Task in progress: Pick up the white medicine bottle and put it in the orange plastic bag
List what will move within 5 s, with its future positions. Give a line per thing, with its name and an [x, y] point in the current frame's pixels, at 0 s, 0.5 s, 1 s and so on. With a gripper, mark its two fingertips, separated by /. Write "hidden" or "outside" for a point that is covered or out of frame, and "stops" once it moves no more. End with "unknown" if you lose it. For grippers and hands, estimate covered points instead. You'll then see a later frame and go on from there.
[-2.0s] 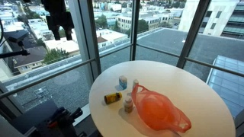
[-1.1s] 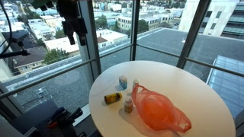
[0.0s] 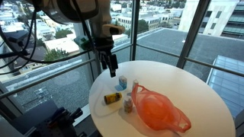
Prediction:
white medicine bottle: [128, 104] [128, 104] [128, 104] [128, 104] [128, 104] [128, 104] [127, 100] [125, 92] [128, 84] [139, 82] [149, 89]
gripper: [113, 77]/[105, 70] [115, 79]/[108, 71] [124, 89]/[118, 79] [128, 101]/[124, 89] [131, 103]/[127, 92] [131, 105]/[128, 96] [129, 101]/[127, 96] [125, 90]/[123, 85] [129, 81]/[127, 76] [140, 77]/[138, 72] [151, 87]/[149, 80]

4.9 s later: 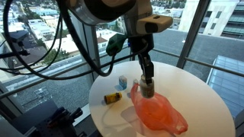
white medicine bottle: [147, 86] [154, 97] [158, 103] [156, 102] [155, 101] [160, 108] [159, 114] [157, 114] stops
gripper: [149, 83]/[146, 77] [157, 95]/[154, 88] [161, 102]/[159, 95] [159, 101]/[157, 94] [158, 101]/[156, 94] [164, 107]/[162, 100] [162, 114]/[160, 107] [161, 115]/[159, 105] [165, 109]/[159, 95] [160, 97]/[152, 85] [148, 79]/[136, 72]

